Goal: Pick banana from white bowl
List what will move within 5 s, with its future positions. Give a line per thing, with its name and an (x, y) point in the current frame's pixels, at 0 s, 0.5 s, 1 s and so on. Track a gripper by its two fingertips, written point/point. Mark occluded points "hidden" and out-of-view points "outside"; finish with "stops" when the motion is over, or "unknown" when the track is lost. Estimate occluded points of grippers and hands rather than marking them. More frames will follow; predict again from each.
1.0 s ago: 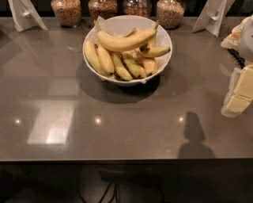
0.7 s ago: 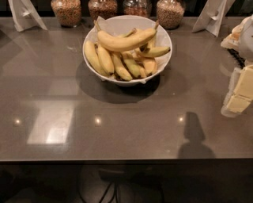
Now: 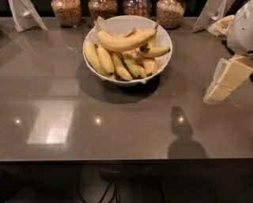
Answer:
robot gripper: (210, 101)/(209, 30) (182, 89)/(183, 16) (156, 79)/(155, 6) (154, 78)/(151, 4) (147, 73)/(140, 1) (137, 64)/(125, 7) (128, 56)/(119, 18) (130, 55)/(121, 24) (131, 54)/(124, 33) (131, 51)/(125, 33) (130, 51)/(124, 33)

